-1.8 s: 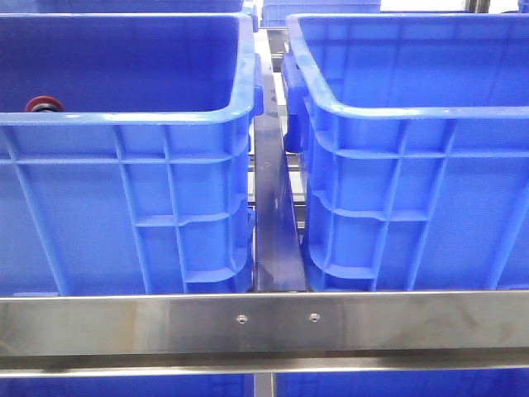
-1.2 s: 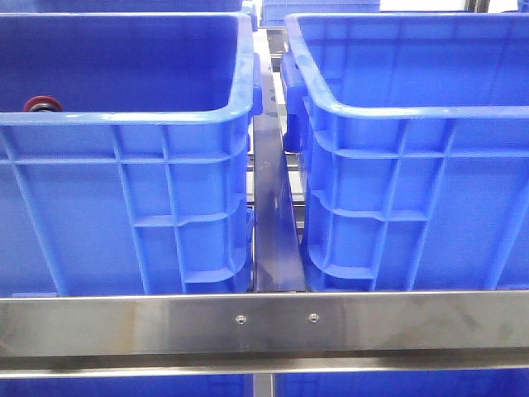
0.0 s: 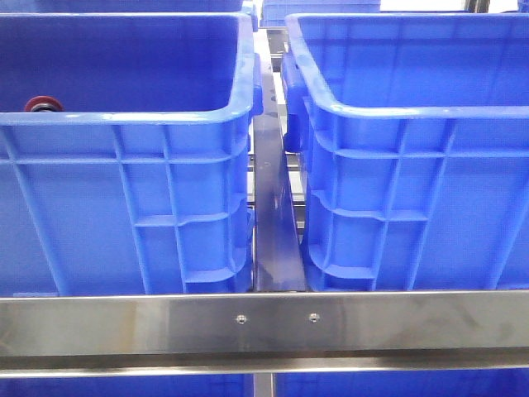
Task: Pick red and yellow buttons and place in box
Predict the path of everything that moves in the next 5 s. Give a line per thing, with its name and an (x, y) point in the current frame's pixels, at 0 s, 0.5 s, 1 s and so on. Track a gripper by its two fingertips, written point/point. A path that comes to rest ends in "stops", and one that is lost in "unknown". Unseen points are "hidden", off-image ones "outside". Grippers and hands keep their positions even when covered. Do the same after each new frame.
red push button: (45, 112) (45, 112) (45, 112) (45, 112) (45, 112) (45, 112) (45, 112) (41, 91) hidden hidden hidden
left gripper: outside outside outside (75, 70)/(0, 87) (84, 100)/(0, 109) (85, 127)/(0, 133) (70, 141)/(19, 144) (59, 114)/(21, 114) outside outside outside

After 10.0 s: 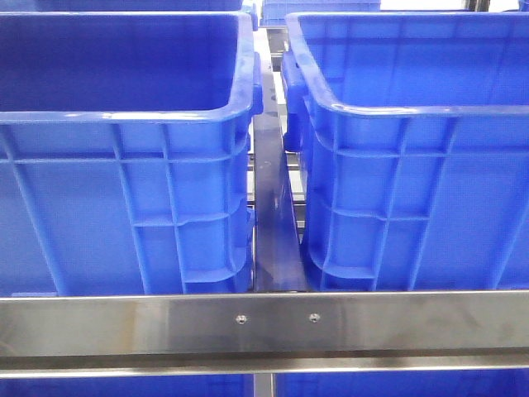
red push button: hidden hidden hidden hidden hidden hidden hidden hidden (412, 3) (405, 47) hidden
right gripper: outside outside outside outside outside outside outside outside outside (403, 50)/(417, 85) (401, 61)/(421, 99)

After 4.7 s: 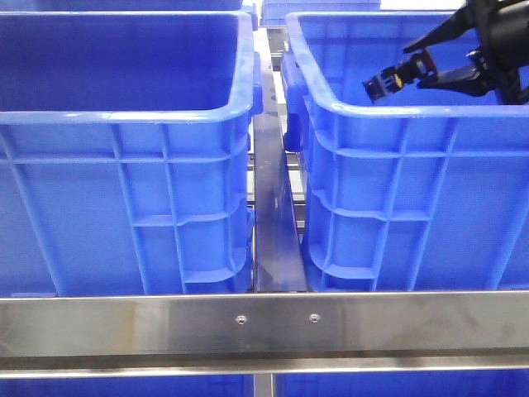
right gripper: (403, 50)/(417, 85) (399, 67)/(423, 109) (395, 84)/(428, 133) (396, 91)/(433, 142) (417, 82)/(457, 132) (416, 35)/(463, 78) outside outside outside outside outside

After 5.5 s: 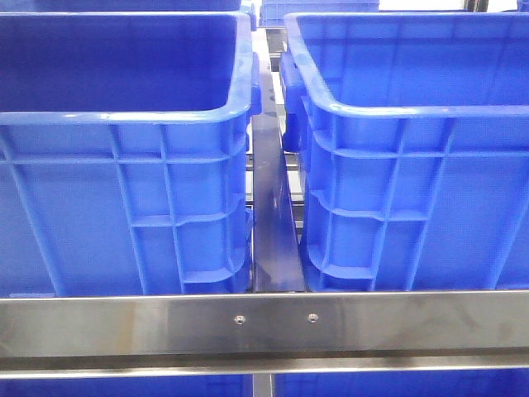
left gripper: outside outside outside outside outside outside (7, 114)/(0, 119) (10, 130)/(0, 134) (10, 144)/(0, 147) outside outside

